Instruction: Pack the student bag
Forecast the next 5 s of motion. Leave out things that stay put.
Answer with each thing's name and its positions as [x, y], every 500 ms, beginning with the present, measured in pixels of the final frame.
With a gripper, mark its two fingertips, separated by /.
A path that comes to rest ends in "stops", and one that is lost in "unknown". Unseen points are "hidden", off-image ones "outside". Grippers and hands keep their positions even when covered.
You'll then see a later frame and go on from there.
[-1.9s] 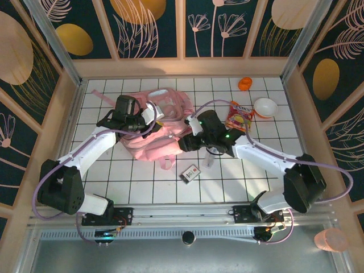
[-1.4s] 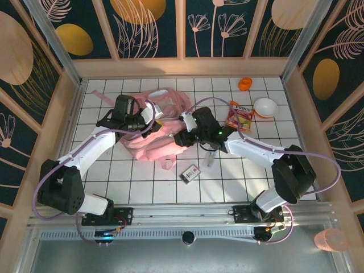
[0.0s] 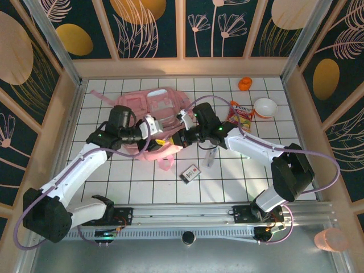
pink backpack: [152, 123] [152, 122] [152, 122] [155, 125] [154, 131] [153, 132] [153, 132] [152, 130] [153, 135] stops
robot's left gripper: [160, 129]/[164, 141] [162, 140]/[162, 140] [161, 141]/[161, 141] [161, 141]/[161, 141] [157, 131]/[161, 146] [156, 131]/[162, 147] [162, 133]/[167, 149] [160, 138]/[160, 138] [153, 135]/[154, 135] stops
robot's right gripper: [171, 141]/[171, 141] [175, 138]/[175, 138] [191, 127]/[191, 127] [198, 118]/[198, 118] [201, 113]/[209, 112] [198, 115]/[207, 111] [196, 117]/[204, 112] [194, 121]/[203, 113] [187, 125]/[192, 113] [184, 130]/[184, 119] [182, 131]/[181, 127]

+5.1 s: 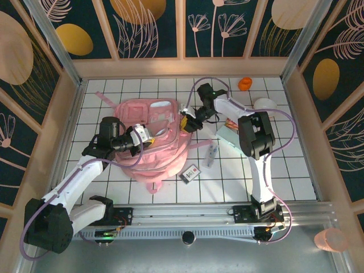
pink backpack: [154, 138] [153, 137] [152, 133] [152, 133] [152, 133] [151, 129] [149, 131] [148, 131] [149, 126] [149, 125] [148, 128]
robot's left gripper: [153, 137]/[153, 137] [152, 136]/[152, 136] [150, 130]/[150, 130] [151, 131]/[151, 131] [151, 130]/[151, 130] [153, 122]/[153, 122] [151, 125]/[151, 125] [157, 117]/[157, 117] [160, 114]/[160, 114] [161, 114]/[161, 114] [155, 111]/[155, 111]
robot's right gripper: [181, 131]/[181, 128] [181, 126]/[181, 126] [181, 127]/[181, 127] [178, 137]/[178, 135] [179, 136]/[179, 136] [173, 133]/[173, 133] [173, 131]/[173, 131] [178, 120]/[178, 120] [175, 124]/[175, 124] [169, 132]/[169, 132] [172, 120]/[172, 120]

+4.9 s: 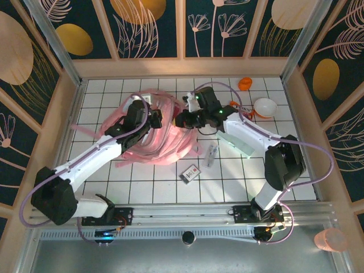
pink backpack: [149, 129] [142, 128] [141, 122] [143, 116] [147, 115] [156, 123] [158, 126] [158, 127] [159, 127] [162, 120] [163, 115]
robot's left gripper: [158, 112]/[158, 112] [150, 104]/[150, 104] [147, 96]/[147, 96] [145, 87]/[145, 87] [147, 88]/[147, 88] [155, 96]/[155, 96] [161, 107]/[161, 107] [158, 108]/[167, 115] [138, 116]/[151, 119] [140, 129]/[151, 134] [142, 139]/[152, 144]
robot's right gripper: [175, 123]/[175, 123] [167, 124]/[167, 124] [161, 138]/[161, 138] [150, 135]/[150, 135] [154, 129]/[161, 131] [172, 107]/[178, 110] [169, 101]/[175, 111] [163, 107]/[169, 118] [164, 119]/[166, 121] [165, 97]/[167, 99] [165, 92]/[167, 94]

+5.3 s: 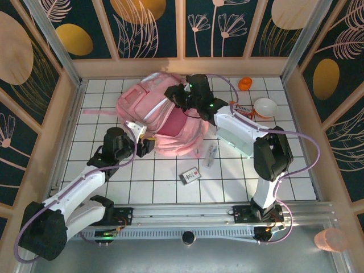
pink backpack: [163, 114] [162, 114] [166, 115] [171, 112] [172, 112] [164, 111] [163, 113] [163, 120] [162, 124] stops
robot's left gripper: [145, 133]/[154, 139] [152, 138]/[152, 138] [142, 132]/[142, 132] [129, 113]/[134, 114] [125, 105]/[140, 113] [143, 106]/[154, 122] [145, 102]/[155, 114] [149, 105]/[150, 107] [146, 111]/[148, 113] [148, 113]/[149, 115] [148, 113]/[149, 115]
robot's right gripper: [164, 93]/[165, 95] [164, 94]/[165, 96] [171, 92]/[172, 93] [177, 88]/[178, 90] [172, 89]/[173, 91] [165, 92]/[166, 94] [163, 94]/[163, 96] [168, 98]/[172, 105] [207, 107]/[215, 114] [228, 134]/[247, 138] [226, 142]/[244, 137]

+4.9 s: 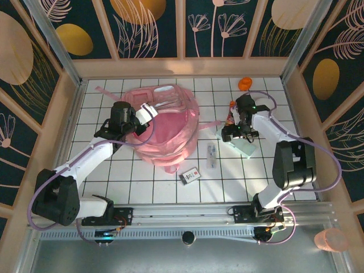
mint green pencil case: [236, 142] [238, 138] [239, 136] [239, 136] [238, 136] [238, 136] [238, 136] [241, 137] [237, 118] [197, 115] [169, 122]
robot's left gripper: [148, 113]/[150, 115] [148, 114]/[150, 115] [149, 114]/[150, 116] [149, 114]/[150, 116] [149, 115]/[151, 116] [149, 113]/[151, 115] [149, 113]/[151, 115] [149, 113]/[151, 115] [150, 113]/[151, 114] [149, 108]/[151, 109] [148, 105]/[149, 107]
robot's right gripper: [227, 139]/[245, 136] [228, 144]/[245, 137] [229, 140]/[242, 135] [233, 135]/[242, 132] [235, 129]/[241, 127] [230, 115]/[245, 114] [236, 133]/[252, 131] [237, 138]/[243, 137] [233, 119]/[238, 119] [191, 115]/[194, 117] [166, 128]/[168, 132]

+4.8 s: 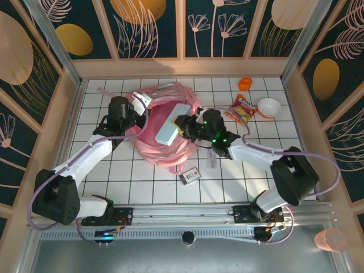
mint green pencil case: [173, 124] [164, 120] [166, 111] [164, 114] [161, 116] [158, 115] [157, 114] [155, 111] [151, 111] stops
robot's left gripper: [147, 105]/[149, 106] [149, 105]/[151, 107] [150, 105]/[151, 106] [149, 105]/[151, 106] [150, 105]/[152, 106] [150, 105]/[152, 106] [150, 105]/[152, 106] [148, 104]/[150, 105] [142, 102]/[144, 103] stops
robot's right gripper: [173, 122]/[175, 126] [164, 118]/[165, 122] [162, 106]/[162, 111] [160, 102]/[163, 111] [160, 115]/[163, 121] [155, 120]/[158, 126] [152, 122]/[154, 126] [154, 116]/[157, 121] [169, 123]/[176, 128] [203, 151]/[215, 156] [208, 156]/[220, 158]

